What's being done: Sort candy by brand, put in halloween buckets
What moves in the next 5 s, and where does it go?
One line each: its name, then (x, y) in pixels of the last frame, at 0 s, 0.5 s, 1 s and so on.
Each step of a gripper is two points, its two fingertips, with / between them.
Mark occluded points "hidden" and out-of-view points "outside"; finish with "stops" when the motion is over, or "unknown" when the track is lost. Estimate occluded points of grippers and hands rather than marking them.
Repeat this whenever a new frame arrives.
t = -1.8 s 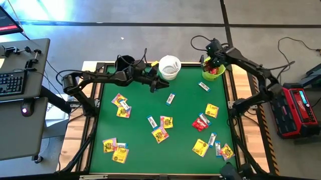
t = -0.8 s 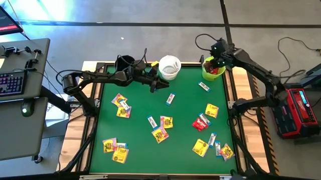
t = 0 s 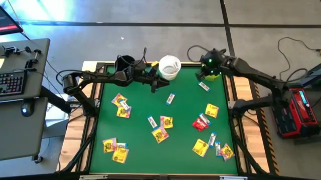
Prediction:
robot's left gripper: (170, 82)/(170, 84) (170, 81)/(170, 83) (170, 85)/(170, 88) (169, 87)/(169, 90) (168, 88)/(168, 91) (168, 89)/(168, 91) (168, 89)/(168, 91) (167, 89)/(167, 92) (167, 89)/(167, 92) (166, 90)/(166, 93) (165, 91)/(165, 94)
robot's right gripper: (201, 69)/(201, 69) (187, 84)/(187, 84) (193, 107)/(195, 106) (195, 124)/(199, 121) (197, 130)/(202, 126) (199, 127)/(205, 121) (195, 128)/(202, 122) (197, 127)/(200, 125) (191, 119)/(194, 117) (188, 103)/(189, 102) (188, 127)/(189, 126)

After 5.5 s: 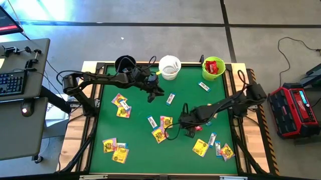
red candy packet: (195, 126) (195, 127) (194, 126) (199, 101) (209, 74) (211, 70) (212, 69) (212, 68) (213, 68) hidden (213, 69)
robot's right gripper: (189, 127)/(190, 121) (189, 126)/(189, 123) (188, 124)/(188, 124) (195, 91)/(195, 91) (211, 65)/(211, 65) (213, 63)/(213, 63) (212, 63)/(216, 62) (214, 65)/(214, 65) (212, 62)/(212, 62) (202, 62)/(202, 62) (189, 78)/(189, 78)

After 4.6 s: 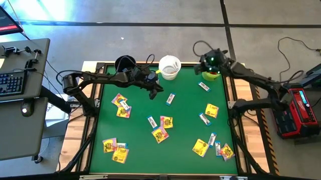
blue and white candy bar: (152, 122) (152, 122) (152, 122) (152, 122) (152, 122) (152, 122) (152, 122) (152, 122) (155, 119) (160, 110) (164, 86)
robot's left gripper: (163, 89)/(164, 90) (160, 93)/(160, 93) (156, 107)/(156, 107) (154, 119)/(155, 120) (155, 117)/(155, 122) (155, 116)/(153, 121) (154, 117)/(152, 122) (152, 118)/(151, 122) (155, 119)/(155, 119) (161, 110)/(161, 110) (167, 87)/(167, 87)
robot's right gripper: (199, 65)/(199, 65) (188, 81)/(188, 81) (186, 86)/(186, 86) (185, 88)/(185, 88) stops

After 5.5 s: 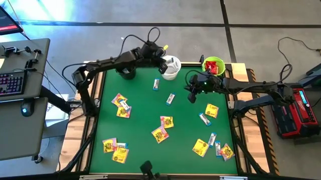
blue and white candy bar: (168, 62) (171, 67) (170, 69) stops
robot's left gripper: (166, 61)/(166, 61) (169, 65)/(169, 65) (170, 67)/(170, 67) (162, 84)/(162, 84) (153, 93)/(153, 95) (154, 88)/(155, 92) (156, 87)/(157, 90) (156, 87)/(157, 91) (155, 87)/(155, 87) (156, 84)/(156, 84) (157, 76)/(157, 76)

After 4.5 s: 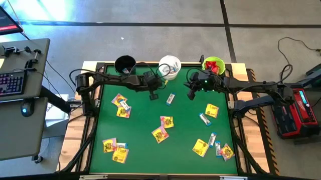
blue and white candy bar: hidden hidden (163, 89) (163, 89) (163, 89) hidden hidden hidden hidden (172, 61) (172, 62)
robot's left gripper: (156, 84)/(156, 84) (157, 76)/(157, 76) (160, 59)/(160, 59) (163, 71)/(163, 71) (154, 73)/(154, 73) (146, 68)/(146, 68) (145, 71)/(145, 71) (144, 69)/(144, 69) stops
robot's right gripper: (184, 84)/(184, 84) (184, 84)/(184, 84) (184, 84)/(184, 84) (181, 90)/(182, 87) (164, 92)/(170, 86) (158, 90)/(165, 86) (161, 92)/(165, 90) (162, 91)/(163, 91) (160, 87)/(160, 87) (171, 62)/(171, 62) (173, 65)/(173, 65)

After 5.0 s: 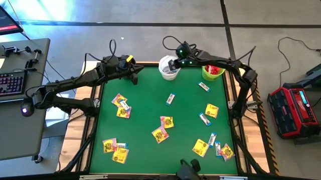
blue and white candy bar: (172, 62) (171, 65) (170, 68) stops
blue and white candy bar: (124, 105) (124, 105) (124, 105) (124, 105) (124, 105) (124, 105) (126, 104) (128, 104) (131, 103) stops
robot's left gripper: (144, 67)/(144, 67) (143, 70)/(143, 70) (139, 87)/(139, 87) (127, 95)/(127, 95) (122, 100)/(120, 104) (123, 101)/(121, 106) (126, 101)/(123, 106) (125, 102)/(124, 104) (129, 100)/(128, 102) (129, 101)/(128, 103) (131, 100)/(130, 104)
robot's right gripper: (173, 65)/(173, 65) (172, 68)/(174, 67) (172, 62)/(175, 60) (167, 81)/(169, 78) (165, 86)/(167, 82) (165, 86)/(168, 82) (165, 86)/(168, 82) (165, 86)/(168, 82) (165, 87)/(167, 82) (164, 91)/(166, 86) (164, 91)/(166, 86)

